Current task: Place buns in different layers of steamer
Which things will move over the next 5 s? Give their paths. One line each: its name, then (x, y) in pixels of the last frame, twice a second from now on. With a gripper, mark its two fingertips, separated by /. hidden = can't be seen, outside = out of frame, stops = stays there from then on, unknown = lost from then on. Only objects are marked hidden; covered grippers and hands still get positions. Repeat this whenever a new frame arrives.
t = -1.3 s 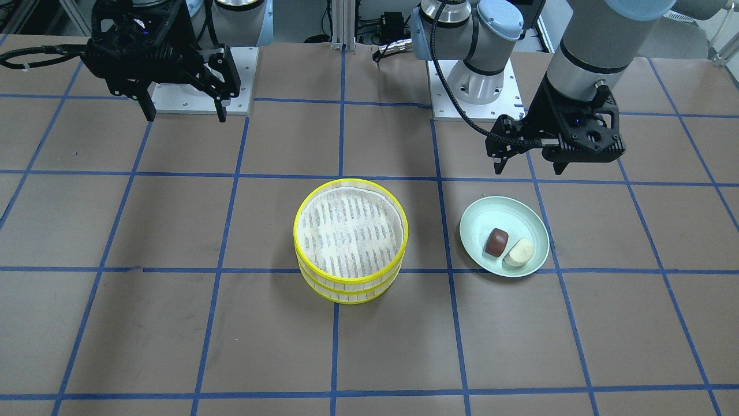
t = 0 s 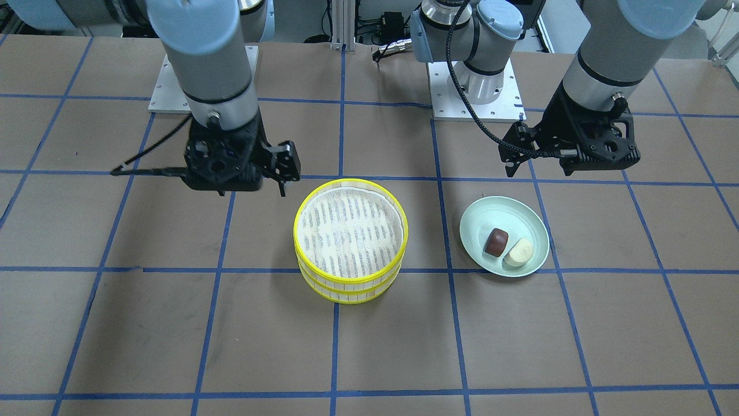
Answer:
yellow-rimmed steamer layer: (351, 235) (351, 235) (350, 235) (348, 237) (306, 230) (260, 223) (230, 218) (229, 217) (229, 217) (237, 219) (271, 224)
white bun: (520, 252) (520, 252) (520, 252) (520, 252) (520, 252) (520, 252) (517, 250) (508, 244) (449, 240) (386, 239) (386, 241)
robot's left gripper: (562, 170)/(510, 171) (582, 188)/(532, 184) (580, 230)/(535, 217) (560, 257)/(524, 243) (544, 257)/(518, 246) (528, 244)/(517, 239) (533, 245)/(531, 244) (530, 246)/(528, 246) (444, 242)/(443, 242) (370, 238)/(368, 238) (376, 233)/(350, 236)
robot's right gripper: (280, 188)/(225, 187) (309, 228)/(263, 227) (301, 233)/(277, 233) (291, 234)/(287, 234) (276, 225)/(272, 225) (193, 223)/(188, 223) (166, 227)/(162, 228) (166, 228)/(162, 229) (167, 228)/(163, 228) stops

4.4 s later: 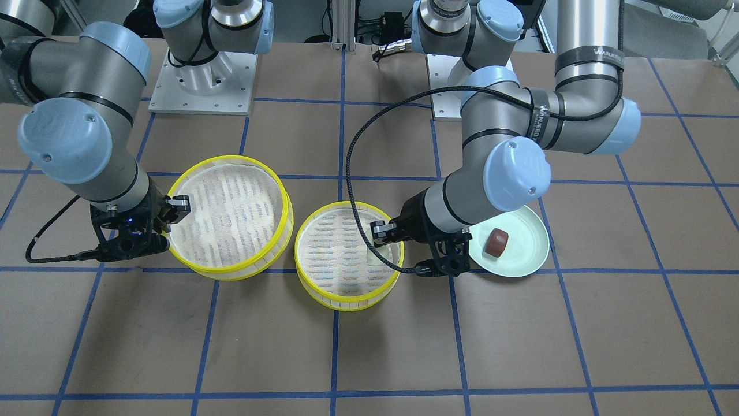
yellow-rimmed steamer layer: (229, 217) (263, 222) (296, 228) (330, 233) (345, 236) stops
brown bun: (497, 242) (497, 242) (497, 242) (497, 242) (497, 242) (497, 242) (486, 239) (469, 236) (447, 232) (384, 223) (376, 217)
robot's left gripper: (381, 240)/(379, 240) (370, 234)/(353, 235) (435, 245)/(393, 245) (521, 250)/(478, 240) (525, 238)/(488, 223) (512, 233)/(487, 223) (506, 235)/(501, 233) (503, 232)/(499, 231) (441, 219)/(438, 219) (378, 209)/(374, 210) (380, 204)/(355, 207)
robot's right gripper: (168, 227)/(163, 228) (170, 226)/(166, 226) (202, 222)/(197, 223) (267, 227)/(262, 227) (297, 232)/(293, 232) (293, 233)/(289, 232) (288, 234)/(284, 234) (289, 236)/(285, 235) (296, 235)/(276, 234) (304, 198)/(251, 197) (288, 133)/(226, 134)

